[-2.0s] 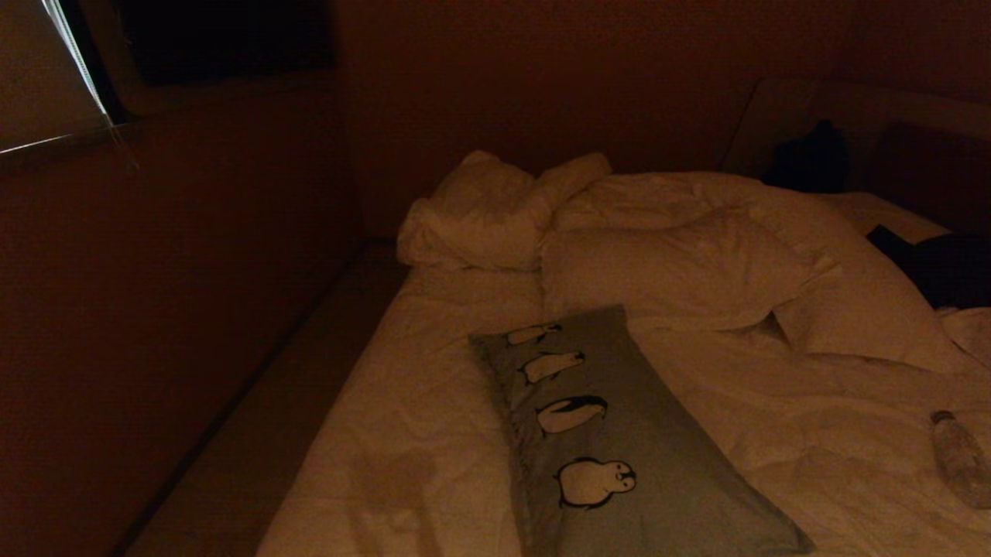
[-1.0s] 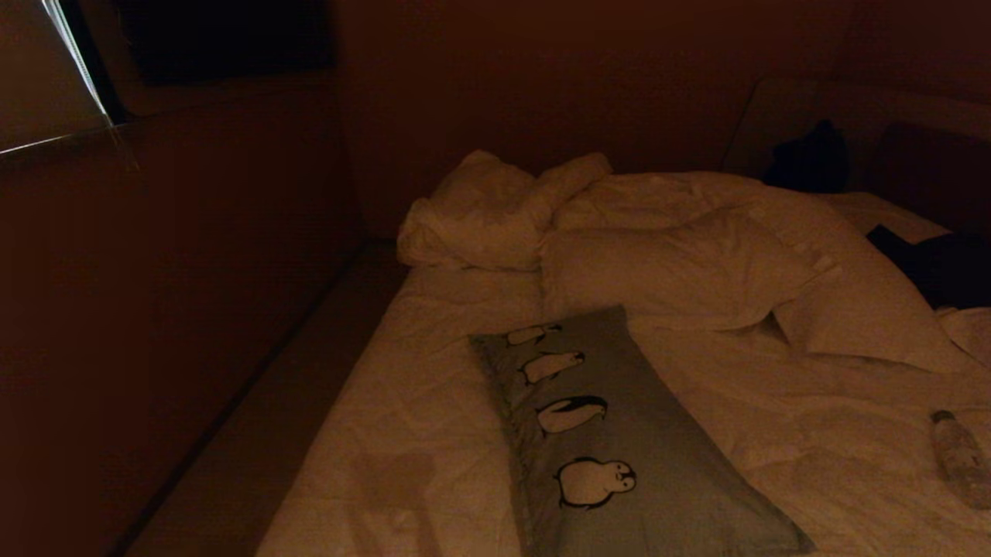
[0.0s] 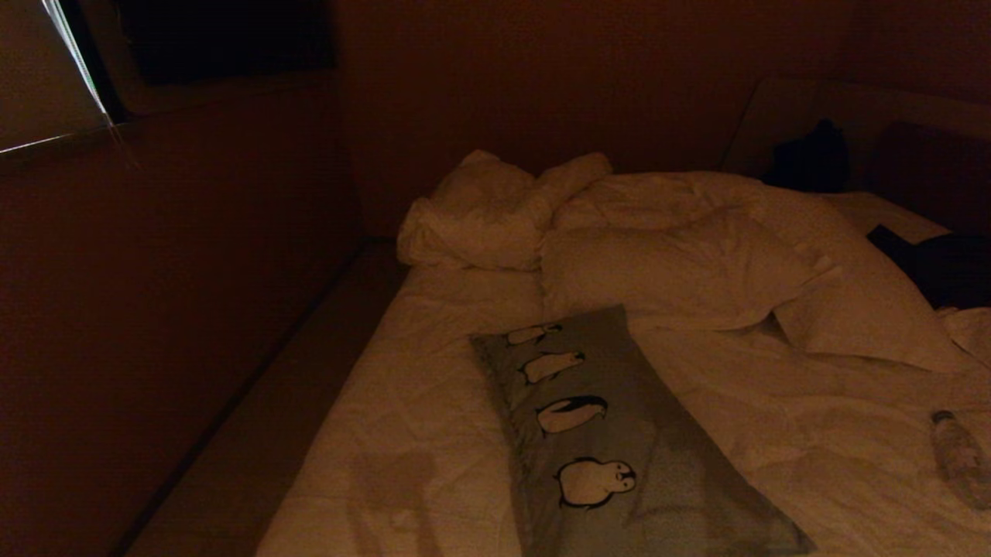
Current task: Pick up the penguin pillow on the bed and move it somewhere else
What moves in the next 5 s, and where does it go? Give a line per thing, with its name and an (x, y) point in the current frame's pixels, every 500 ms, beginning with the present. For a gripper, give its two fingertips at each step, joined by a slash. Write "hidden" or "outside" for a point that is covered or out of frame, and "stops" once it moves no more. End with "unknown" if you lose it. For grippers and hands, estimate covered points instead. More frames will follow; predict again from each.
robot's right gripper: (913, 267)/(913, 267) (753, 288)/(753, 288) (686, 346)/(687, 346) (655, 391)/(662, 390) (629, 413)/(665, 403) (608, 440)/(654, 424) (604, 451)/(652, 434) (604, 460)/(652, 442) (622, 455)/(636, 450) (629, 450)/(629, 449) (630, 412)/(631, 412)

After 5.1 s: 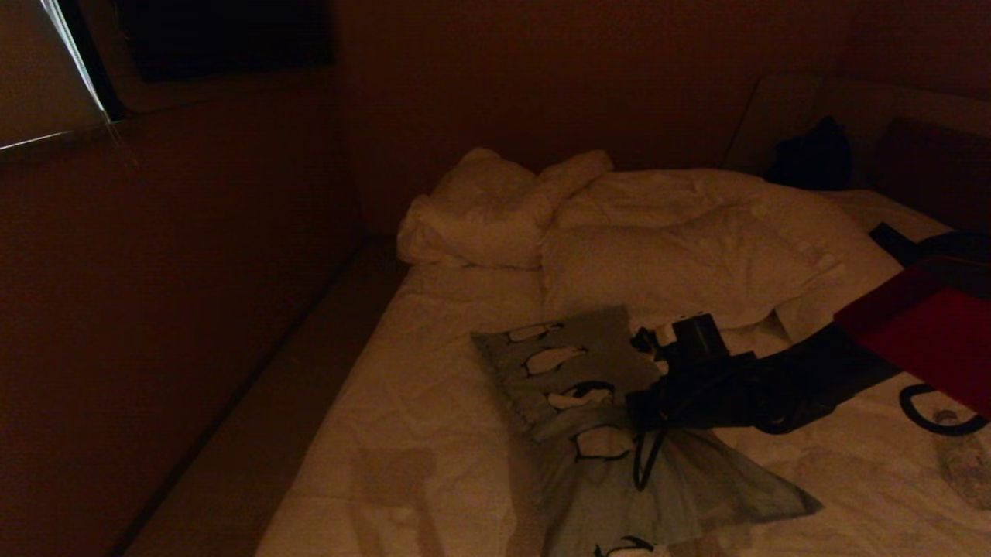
grey penguin pillow: (627, 441) (650, 426) (694, 397) (745, 362) (786, 334) (802, 323) (807, 320) (808, 320) (816, 317) (828, 311) (863, 305)
robot's right gripper: (631, 406)/(631, 406) (638, 371)/(638, 371) (663, 328)/(663, 328) (703, 284)/(703, 284) (743, 252)/(744, 252) (768, 235)/(768, 235) (772, 232)/(772, 232) (772, 232)/(772, 232) (782, 227)/(783, 227) (800, 221)/(800, 221) (858, 213)/(859, 213)

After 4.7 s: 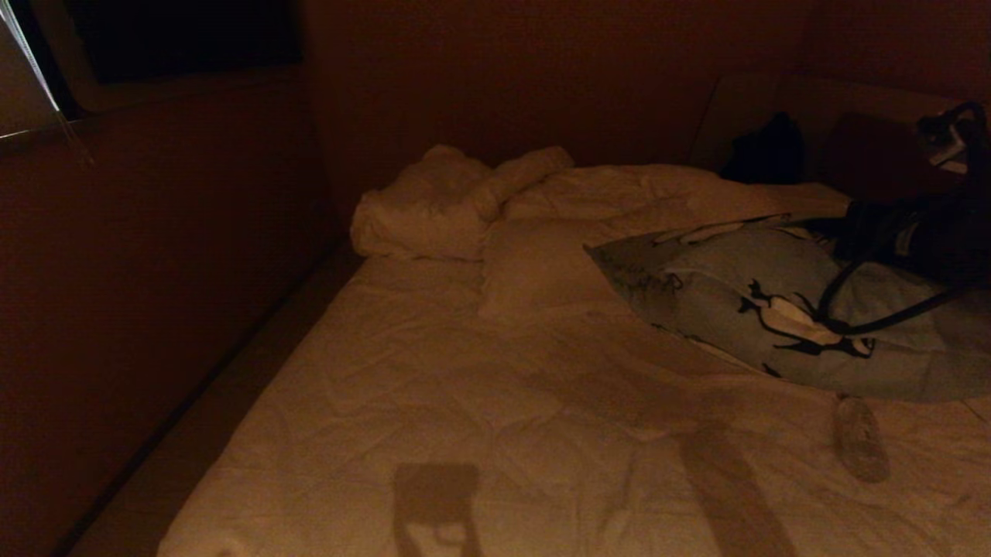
grey penguin pillow: (835, 308) (877, 304) (897, 297) (899, 291) (901, 292) (902, 294) (913, 290) (919, 298) (922, 302) stops
robot's right gripper: (813, 218)/(813, 218) (887, 212)/(888, 212) (927, 207)/(927, 207) (945, 202)/(945, 202) (944, 206)/(944, 206) (944, 208)/(944, 208) (953, 208)/(954, 208) (948, 219)/(948, 219) (954, 230)/(955, 230) (968, 225)/(968, 226) (973, 223)/(973, 223)

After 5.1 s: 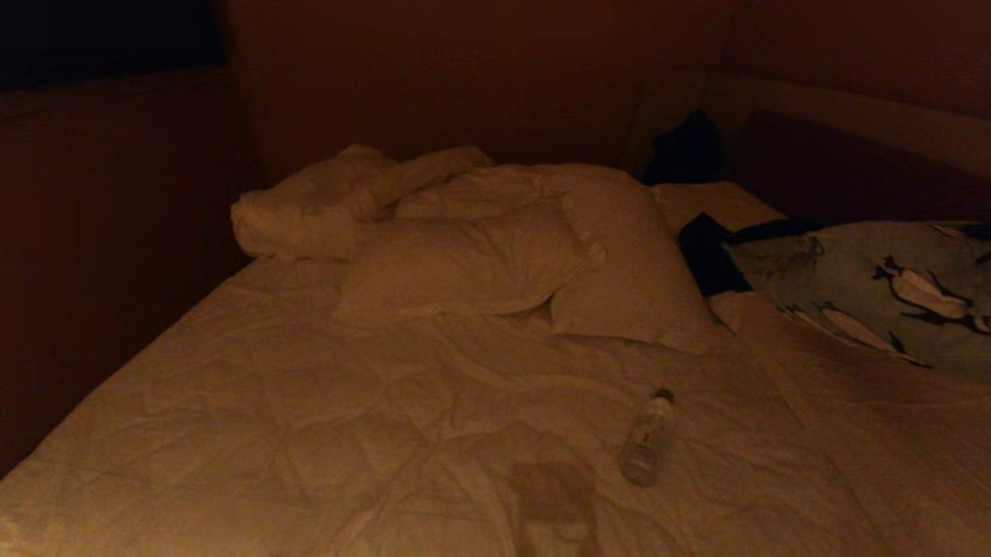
grey penguin pillow: (931, 302) (932, 295) (946, 310) (954, 321) (964, 333) (969, 350) (969, 370) (968, 384) (953, 407) (945, 417) (946, 416)
robot's right gripper: (973, 223)/(973, 223) (974, 220)/(974, 220) (976, 239)/(976, 239) (981, 252)/(982, 252) (989, 267)/(989, 267) outside outside outside outside outside outside

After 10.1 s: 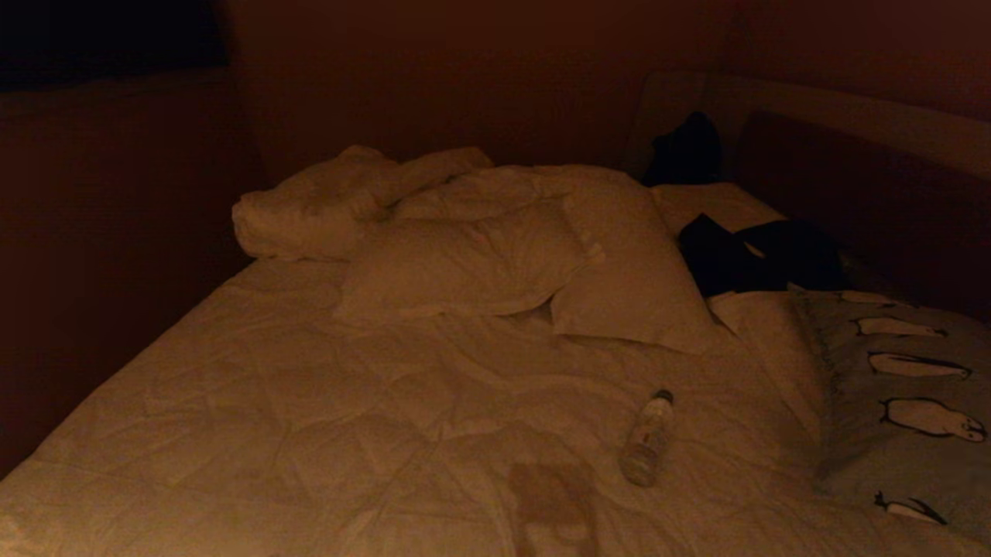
grey penguin pillow: (949, 416) (954, 417) (974, 413) (983, 418) stops

